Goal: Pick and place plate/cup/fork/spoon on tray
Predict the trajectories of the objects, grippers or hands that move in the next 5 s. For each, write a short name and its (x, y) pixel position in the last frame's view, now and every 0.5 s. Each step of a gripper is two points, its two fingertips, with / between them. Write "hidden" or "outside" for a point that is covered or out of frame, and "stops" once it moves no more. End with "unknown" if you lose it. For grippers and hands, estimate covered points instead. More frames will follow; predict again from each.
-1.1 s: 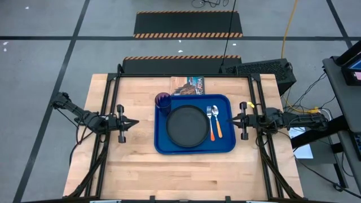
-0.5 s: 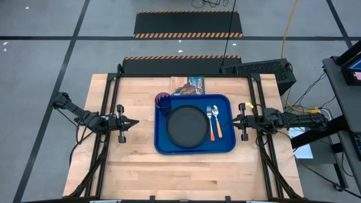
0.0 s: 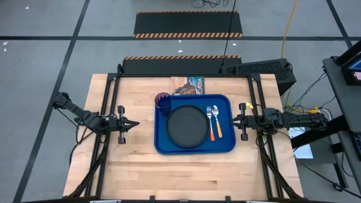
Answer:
robot's left gripper: (139, 124)/(139, 124) (140, 121)/(140, 122) (143, 121)/(143, 121) (143, 120)/(143, 120) (143, 117)/(143, 117) (143, 113)/(143, 113) stops

